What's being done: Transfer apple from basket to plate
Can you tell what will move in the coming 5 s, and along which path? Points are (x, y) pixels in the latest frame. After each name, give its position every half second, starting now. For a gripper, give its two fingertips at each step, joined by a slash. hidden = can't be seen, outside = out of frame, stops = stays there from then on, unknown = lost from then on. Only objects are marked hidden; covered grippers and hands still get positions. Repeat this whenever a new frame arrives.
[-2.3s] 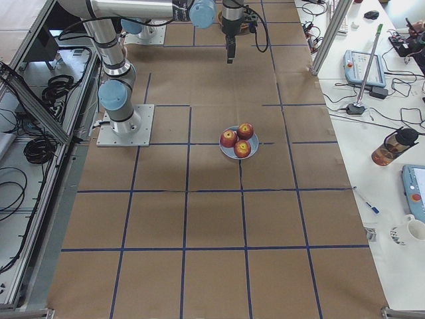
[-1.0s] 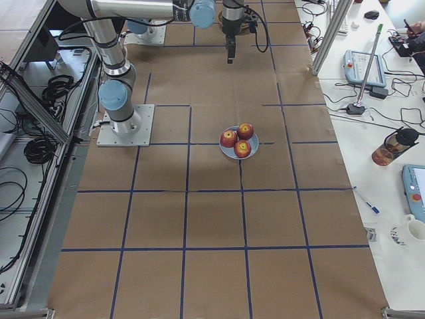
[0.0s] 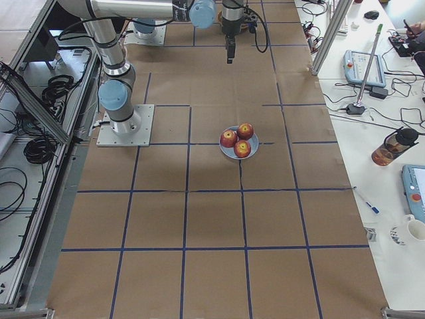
robot's left gripper: (236, 9)/(233, 17) (237, 15)/(235, 23) (239, 19)/(236, 27) (238, 21)/(236, 27) (238, 18)/(237, 23) (239, 20)/(238, 26) (237, 34)/(236, 41) (234, 48)/(234, 54) (235, 58)/(235, 66) (236, 66)/(236, 73) (238, 62)/(238, 72)

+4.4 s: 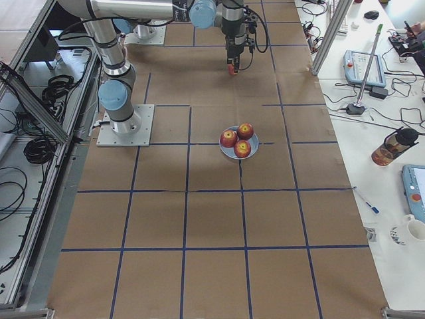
red-yellow apple: (234, 68) (234, 68) (234, 68) (234, 68) (234, 68) (234, 68) (234, 68) (234, 68) (238, 65) (243, 61) (252, 68)
robot's left gripper: (236, 65)/(236, 72) (237, 65)/(237, 73) (240, 44)/(240, 55) (235, 11)/(234, 21) outside outside outside stops
robot's right gripper: (228, 50)/(230, 63) (228, 50)/(230, 63) (228, 50)/(230, 63) (228, 51)/(230, 64) (231, 51)/(231, 64) (235, 48)/(235, 59) (238, 55)/(237, 65) (237, 62)/(237, 72) (235, 67)/(236, 75) (241, 63)/(242, 68) (254, 65)/(255, 71)

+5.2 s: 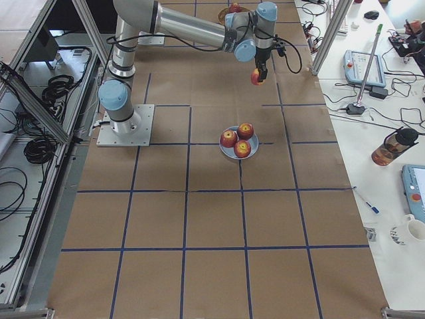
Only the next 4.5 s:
red-yellow apple: (258, 77) (254, 111) (248, 120) (241, 127) (240, 131) stops
robot's right gripper: (258, 75)/(260, 82) (256, 108)/(258, 116) (245, 126)/(247, 135) (239, 126)/(241, 135) (241, 129)/(243, 139) (242, 121)/(246, 137) (242, 91)/(247, 107) (232, 53)/(233, 68) (228, 44)/(228, 57) (227, 48)/(227, 61)

